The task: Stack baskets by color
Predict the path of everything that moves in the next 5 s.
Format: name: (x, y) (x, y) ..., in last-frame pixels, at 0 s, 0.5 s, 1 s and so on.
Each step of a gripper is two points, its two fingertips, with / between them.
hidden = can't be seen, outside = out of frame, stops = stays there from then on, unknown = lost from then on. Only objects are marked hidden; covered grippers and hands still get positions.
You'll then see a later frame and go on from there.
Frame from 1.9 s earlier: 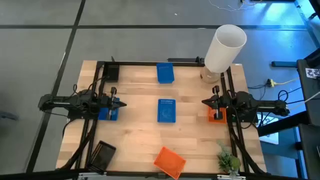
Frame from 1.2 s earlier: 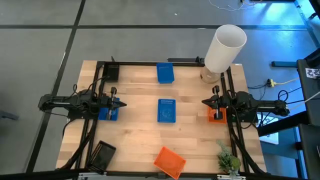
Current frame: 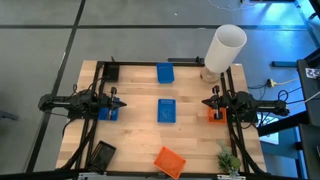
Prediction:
blue plastic basket: (109, 109) (109, 109) (109, 109) (109, 109) (109, 109) (109, 109) (109, 109) (109, 109) (109, 109) (109, 109) (115, 108)
robot's left gripper: (127, 105)/(127, 105) (122, 98)/(122, 98) (125, 100)/(125, 100) (128, 101)/(128, 101) (126, 104)/(126, 105) (121, 105)/(124, 106) (119, 106)/(122, 107) (117, 108)/(120, 108) (117, 108)/(120, 108) (116, 110)/(119, 111) (124, 113)/(124, 113)

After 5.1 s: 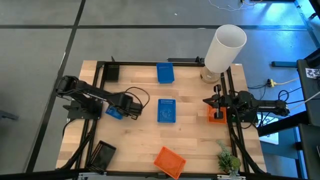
blue plastic basket: (117, 107) (142, 96) (167, 101) (163, 109) (158, 112) stops
blue plastic basket: (166, 111) (166, 111) (166, 111) (164, 111) (158, 114) stops
robot's left gripper: (128, 112)/(128, 112) (152, 99)/(152, 99) (175, 107)/(175, 107) (170, 114)/(170, 114) (164, 115)/(164, 115) (165, 120)/(165, 120) (166, 120)/(166, 120) (163, 114)/(163, 114) (163, 115)/(164, 116) (163, 112)/(165, 114) (168, 115)/(168, 116)
robot's right gripper: (203, 100)/(203, 99) (206, 93)/(206, 93) (205, 91)/(205, 90) stops

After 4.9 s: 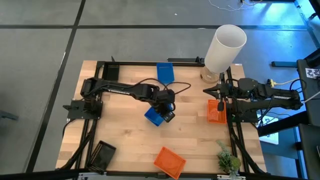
robot's left gripper: (167, 115)/(168, 116) (168, 115)/(168, 115) (166, 114)/(166, 114) (167, 114)/(167, 114) (169, 115)/(170, 117) (167, 114)/(168, 116) (163, 108)/(165, 110) (165, 110)/(166, 112) (164, 109)/(166, 111) (162, 86)/(164, 87) (161, 76)/(161, 79)

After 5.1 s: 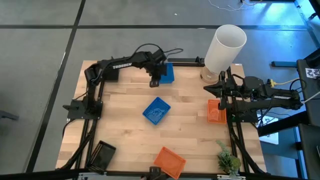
blue plastic basket: (157, 111) (157, 111) (157, 111) (157, 111) (157, 111) (157, 111) (157, 110) (159, 109) (161, 107) stops
blue plastic basket: (157, 111) (157, 111) (157, 111) (157, 111) (157, 111) (157, 111) (157, 111) (159, 109) (161, 107) stops
blue plastic basket: (165, 73) (165, 73) (164, 74) (162, 77) (160, 93) (159, 107) (158, 108) (160, 107) stops
robot's left gripper: (161, 77)/(161, 80) (161, 81)/(161, 83) (160, 83)/(160, 84) (154, 83)/(154, 83) (148, 98)/(148, 98) (146, 111)/(146, 111) (147, 112)/(147, 112) (151, 110)/(150, 111) (152, 106)/(151, 109) (157, 105)/(156, 108) (155, 110)/(154, 113)

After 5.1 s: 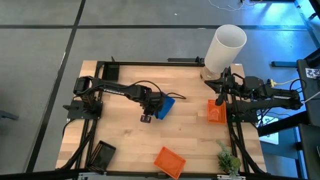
black plastic basket: (102, 157) (102, 157) (102, 157) (102, 157) (102, 157) (102, 157) (101, 157) (99, 157) (111, 147) (125, 110) (118, 80)
robot's left gripper: (154, 111)/(154, 113) (152, 109)/(152, 112) (134, 117)/(135, 119) (117, 139)/(119, 140) (116, 154)/(118, 155) (115, 152)/(116, 154) (114, 152)/(116, 154) (113, 154)/(115, 155) (123, 147)/(123, 147) (137, 107)/(137, 107) (127, 70)/(127, 70)
robot's right gripper: (204, 82)/(204, 82) (205, 81)/(205, 81) (202, 82)/(202, 82) (194, 86)/(194, 85) (190, 86)/(190, 85) (190, 86)/(190, 85) (190, 86)/(190, 85) (190, 85)/(190, 85) (191, 81)/(191, 81) (193, 74)/(193, 73) (193, 72)/(194, 72)

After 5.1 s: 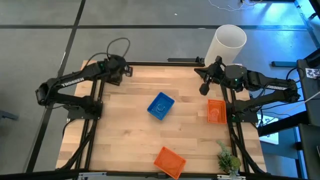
black plastic basket: (115, 75) (110, 71) (110, 71) (113, 74) (115, 76) (117, 78) stops
black plastic basket: hidden (111, 72) (111, 72) (113, 75) (115, 77) stops
robot's left gripper: (123, 66)/(123, 66) (118, 62)/(118, 62) (119, 64)/(119, 64) (123, 70)/(123, 70) (125, 73)/(126, 73) (127, 67)/(129, 68) (135, 79)/(136, 81) (136, 96)/(136, 98) (133, 102)/(133, 105) stops
robot's right gripper: (194, 70)/(195, 70) (196, 67)/(197, 66) (197, 67)/(197, 66) (197, 67)/(197, 66) (197, 67)/(197, 66) (196, 71)/(196, 71) (197, 96)/(197, 96) (187, 128)/(187, 128) (180, 145)/(182, 141) (172, 151)/(175, 147) (170, 152)/(173, 148)

